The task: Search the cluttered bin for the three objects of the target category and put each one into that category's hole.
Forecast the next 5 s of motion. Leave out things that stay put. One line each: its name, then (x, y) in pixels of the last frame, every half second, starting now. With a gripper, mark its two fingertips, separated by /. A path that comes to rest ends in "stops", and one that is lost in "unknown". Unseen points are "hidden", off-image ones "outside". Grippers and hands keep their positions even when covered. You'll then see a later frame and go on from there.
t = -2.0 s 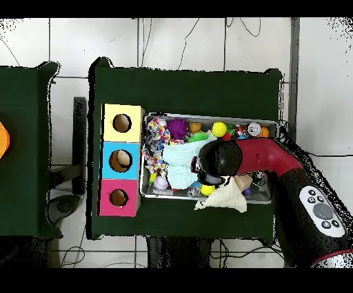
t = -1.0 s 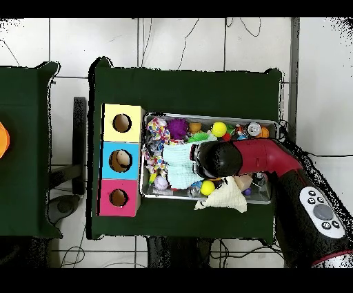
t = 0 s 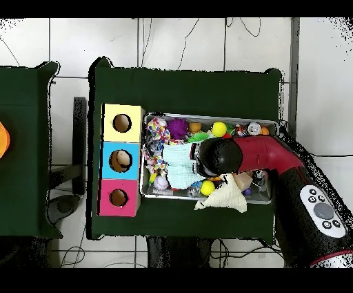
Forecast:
gripper: (199, 151)/(210, 152) (197, 142)/(208, 144) (192, 127)/(203, 129) (193, 122)/(203, 124) (195, 119)/(205, 121) (196, 117)/(207, 119) (196, 118)/(207, 121) (195, 121)/(206, 123) (196, 126)/(206, 129) (193, 130)/(203, 132) (192, 132)/(202, 134)

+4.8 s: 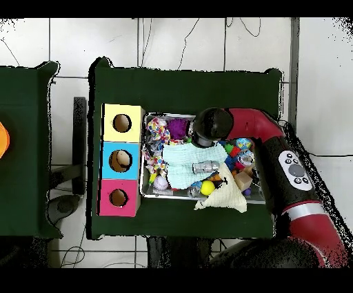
gripper: (192, 131)/(202, 133) (194, 131)/(203, 133) (197, 132)/(208, 134) (197, 133)/(207, 134) (195, 132)/(205, 132) (195, 131)/(205, 132) (196, 127)/(206, 128) (195, 126)/(205, 127) (190, 126)/(200, 127) stops

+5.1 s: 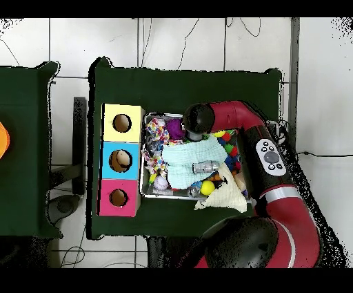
gripper: (189, 127)/(198, 127) (189, 127)/(198, 127) (189, 127)/(198, 127) (189, 127)/(198, 127) (189, 127)/(198, 128) (189, 127)/(198, 128) (189, 127)/(198, 127) (192, 127)/(194, 127) (192, 127)/(194, 127) (195, 124)/(196, 125) (202, 117)/(204, 117)

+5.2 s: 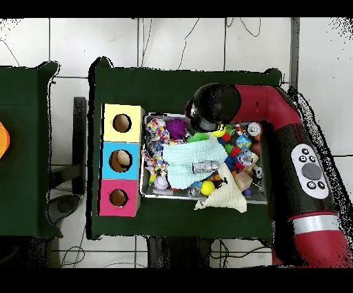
gripper: (202, 114)/(203, 115) (188, 119)/(189, 119) (175, 133)/(176, 134) (169, 148)/(171, 148) (157, 155)/(159, 155) (135, 169)/(136, 168) (128, 174)/(130, 173) (130, 175)/(132, 175) (127, 185)/(128, 185) (121, 190)/(122, 189) (124, 190)/(125, 190)

